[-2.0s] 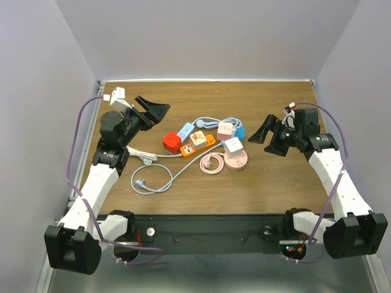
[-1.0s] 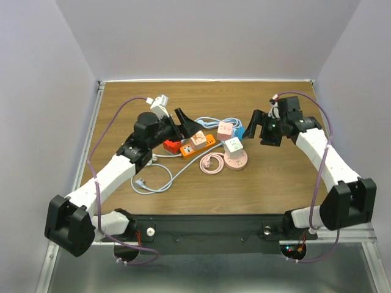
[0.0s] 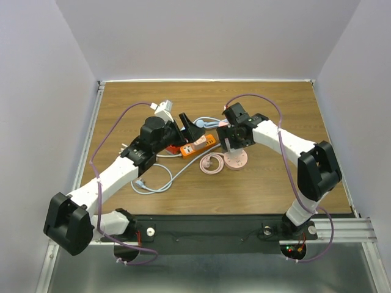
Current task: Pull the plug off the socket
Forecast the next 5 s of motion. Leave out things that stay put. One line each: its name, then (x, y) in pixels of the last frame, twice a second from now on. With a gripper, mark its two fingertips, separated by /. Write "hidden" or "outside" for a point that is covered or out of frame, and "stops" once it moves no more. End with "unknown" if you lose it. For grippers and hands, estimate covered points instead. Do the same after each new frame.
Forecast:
white cube plug: (233, 148) (234, 149) (238, 157) (240, 158) (247, 159) (254, 153) (249, 156) (246, 160) (247, 157) (247, 157) (250, 152)
round pink socket with cord: (235, 159) (235, 161) (236, 168) (238, 169) (245, 169) (251, 160) (246, 166) (242, 171) (244, 168) (246, 167) (247, 160)
robot's left gripper: (189, 135)/(204, 131) (207, 155)/(221, 154) (231, 172)/(231, 172) (233, 174)/(233, 174) (243, 170)/(243, 170) (244, 171)/(244, 171) (235, 167)/(235, 167) (240, 171)/(240, 171) (243, 168)/(243, 168) (244, 168)/(244, 168) (246, 173)/(246, 173)
robot's right gripper: (226, 150)/(244, 145) (229, 151)/(243, 150) (229, 158)/(243, 159) (231, 159)/(245, 162) (239, 158)/(253, 161) (245, 153)/(259, 158) (242, 156)/(256, 161) (238, 158)/(252, 162) (239, 156)/(257, 160) (240, 155)/(254, 158) (240, 152)/(254, 155)

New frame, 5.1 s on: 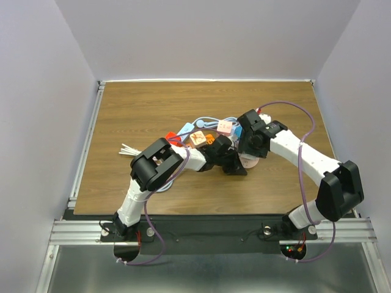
white cube plug: (250, 151) (245, 152) (240, 155) (236, 157) (236, 156) (239, 155) (242, 153) (241, 149) (245, 149) stops
round pink socket with cord: (247, 157) (241, 159) (236, 165) (233, 169) (233, 168) (237, 166) (239, 164) (241, 159) (245, 159) stops
robot's left gripper: (245, 173)/(245, 173) (239, 158)/(239, 158) (234, 167)/(234, 167) (233, 173)/(233, 173) (235, 170)/(235, 170) (238, 168)/(238, 168) (240, 168)/(240, 168) (237, 172)/(237, 172) (232, 159)/(232, 159) (233, 162)/(233, 162) (231, 166)/(231, 166)
robot's right gripper: (240, 152)/(254, 156) (235, 152)/(249, 156) (228, 159)/(242, 163) (224, 153)/(244, 158) (227, 154)/(241, 157) (229, 152)/(243, 154) (233, 151)/(247, 154) (237, 148)/(237, 148) (231, 152)/(240, 153) (232, 143)/(253, 142) (237, 145)/(257, 143)

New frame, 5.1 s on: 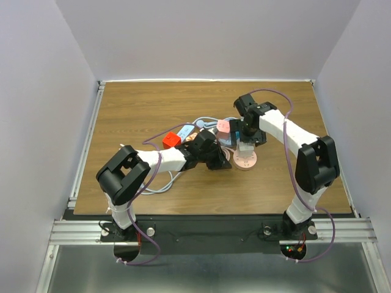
white cube plug: (245, 149) (245, 149) (246, 156) (249, 155) (251, 153) (247, 153) (245, 159) (248, 166) (248, 166) (251, 165) (257, 164)
round pink socket with cord: (245, 159) (244, 159) (242, 167) (246, 165) (247, 161) (241, 161) (239, 169) (241, 176) (242, 177) (245, 176) (254, 175)
robot's left gripper: (231, 166)/(231, 166) (234, 164)/(234, 164) (236, 166)/(236, 166) (242, 167)/(242, 167) (242, 171)/(242, 171) (234, 165)/(234, 165) (233, 166)/(233, 166) (228, 155)/(228, 155) (236, 163)/(236, 163) (237, 168)/(237, 168) (245, 169)/(245, 169)
robot's right gripper: (237, 146)/(257, 145) (236, 153)/(249, 152) (235, 161)/(248, 162) (241, 160)/(255, 161) (240, 154)/(254, 155) (236, 157)/(250, 159) (233, 163)/(246, 164) (236, 172)/(250, 173) (238, 172)/(251, 172) (238, 172)/(252, 172) (246, 170)/(260, 170)

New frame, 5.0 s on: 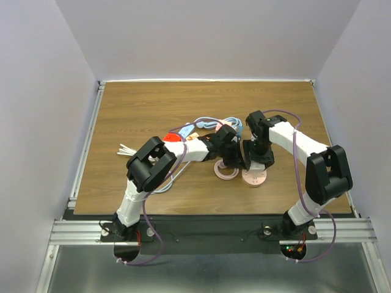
white cube plug: (257, 164) (259, 161) (260, 150) (279, 142) (304, 139) (293, 142) stops
robot's left gripper: (245, 169)/(245, 169) (251, 169)/(251, 169) (247, 167)/(247, 167) (235, 141)/(235, 141) (230, 146)/(230, 146) (229, 146)/(239, 145) (231, 145)/(250, 151) (235, 151)/(253, 147) (238, 164)/(255, 153) (233, 173)/(248, 161) (235, 171)/(242, 167)
robot's right gripper: (246, 170)/(260, 170) (247, 165)/(262, 165) (246, 157)/(261, 158) (273, 141)/(287, 147) (299, 140)/(310, 148) (288, 128)/(304, 141) (279, 130)/(296, 144) (277, 135)/(294, 149) (275, 135)/(292, 149) (271, 135)/(289, 148) (276, 126)/(293, 140)

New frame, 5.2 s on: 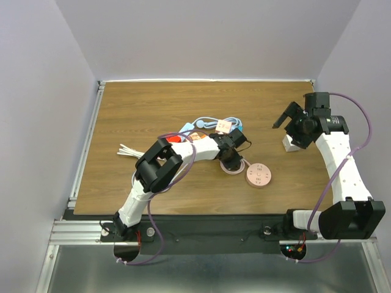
round pink socket with cord: (258, 175) (259, 176) (260, 177) (260, 177) (260, 177) (260, 177) (260, 174) (266, 178) stops
robot's left gripper: (238, 168)/(238, 168) (239, 169)/(239, 169) (234, 169)/(243, 171) (238, 163)/(249, 167) (235, 169)/(246, 175) (235, 169)/(243, 175) (241, 175)/(242, 177) (258, 145)/(258, 145) (229, 106)/(229, 106) (240, 164)/(247, 168) (243, 172)/(252, 179)

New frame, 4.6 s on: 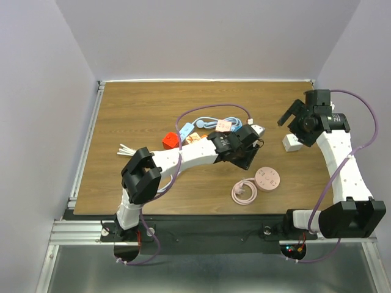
round pink socket with cord: (267, 179) (267, 179) (267, 179) (268, 179) (257, 171) (217, 120) (128, 93) (122, 102) stops
robot's left gripper: (242, 162)/(249, 167) (243, 172)/(251, 179) (240, 180)/(247, 187) (244, 184)/(244, 184) (234, 171)/(236, 172) (219, 108)/(221, 109) (122, 92)/(124, 91) (116, 112)/(118, 111) (112, 121)/(127, 112) (119, 92)/(138, 83) (144, 101)/(162, 93)
robot's right gripper: (282, 124)/(300, 138) (282, 127)/(300, 141) (282, 127)/(300, 141) (281, 127)/(300, 141) (281, 127)/(300, 141) (281, 127)/(299, 141) (277, 128)/(295, 141) (268, 131)/(286, 142) (256, 135)/(274, 144) (238, 128)/(256, 134) (232, 136)/(240, 139)

